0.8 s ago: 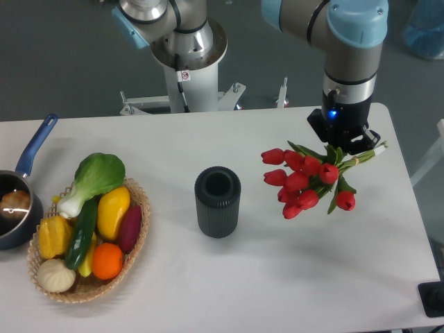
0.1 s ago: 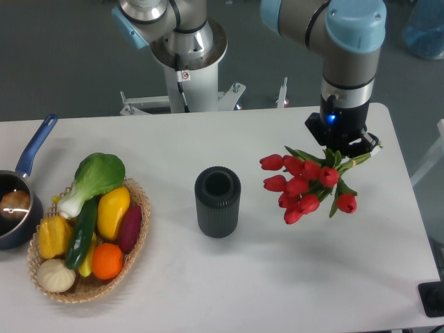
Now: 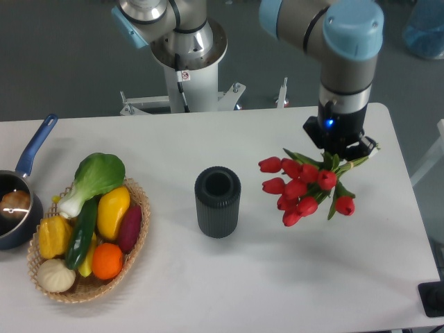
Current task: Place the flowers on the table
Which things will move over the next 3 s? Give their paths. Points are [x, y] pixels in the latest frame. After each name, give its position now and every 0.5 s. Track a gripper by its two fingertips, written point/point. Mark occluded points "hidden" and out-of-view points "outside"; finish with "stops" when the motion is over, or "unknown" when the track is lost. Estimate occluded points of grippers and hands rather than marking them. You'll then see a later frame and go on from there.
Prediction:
red tulip bouquet: [312, 185] [295, 211] [284, 219] [279, 226] [275, 231] stops
gripper: [335, 163]/[335, 163] [315, 188]/[315, 188] [300, 196]/[300, 196] [299, 206]/[292, 202] [312, 214]/[278, 196] [338, 206]/[299, 190] [353, 197]/[313, 178]

